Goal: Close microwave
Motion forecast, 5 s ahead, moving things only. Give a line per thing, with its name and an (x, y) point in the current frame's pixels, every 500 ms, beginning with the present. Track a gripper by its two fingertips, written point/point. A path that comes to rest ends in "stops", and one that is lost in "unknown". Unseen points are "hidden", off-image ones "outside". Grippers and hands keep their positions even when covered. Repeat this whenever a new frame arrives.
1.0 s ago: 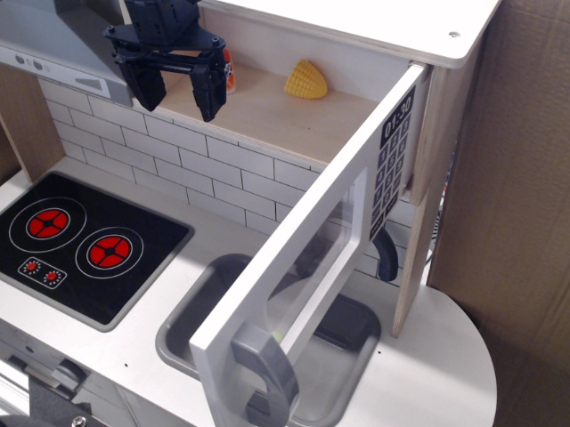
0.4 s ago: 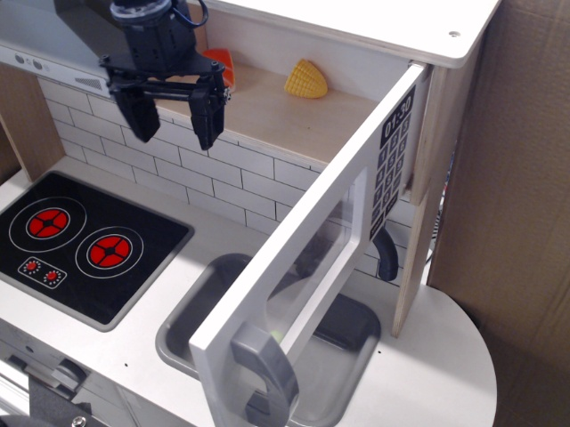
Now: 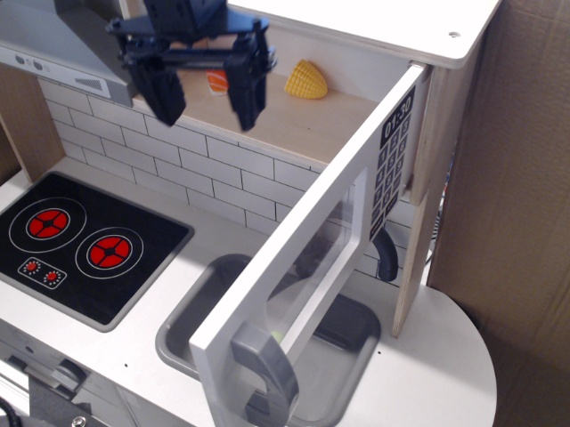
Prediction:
white toy microwave door: (312, 260) (312, 260) (312, 260) (304, 253) (272, 226) (242, 161) (241, 144) (241, 143) (241, 142) (244, 137) (255, 108)
black robot gripper: (170, 125)/(246, 130) (224, 115)/(312, 117) (281, 128)/(372, 139) (262, 144)/(348, 167) (234, 146)/(314, 172) (173, 112)/(243, 139) (112, 76)/(186, 110) (131, 133)/(208, 150) (191, 189)/(268, 198) (169, 157)/(246, 174) (181, 113)/(248, 130)

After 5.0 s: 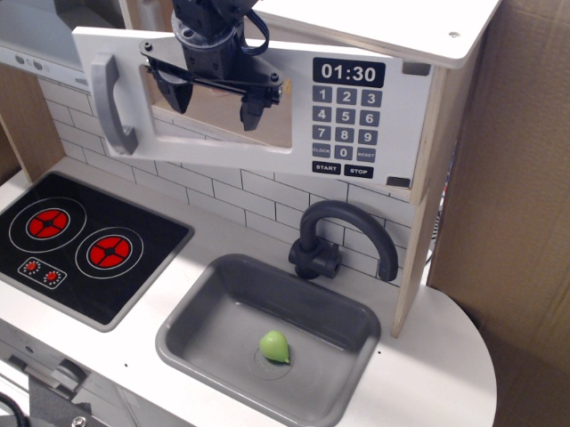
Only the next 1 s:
white toy microwave door: (255, 108) (267, 94) (278, 85)
black robot gripper: (181, 113)/(248, 130) (190, 94)/(255, 112) (197, 85)/(261, 101)

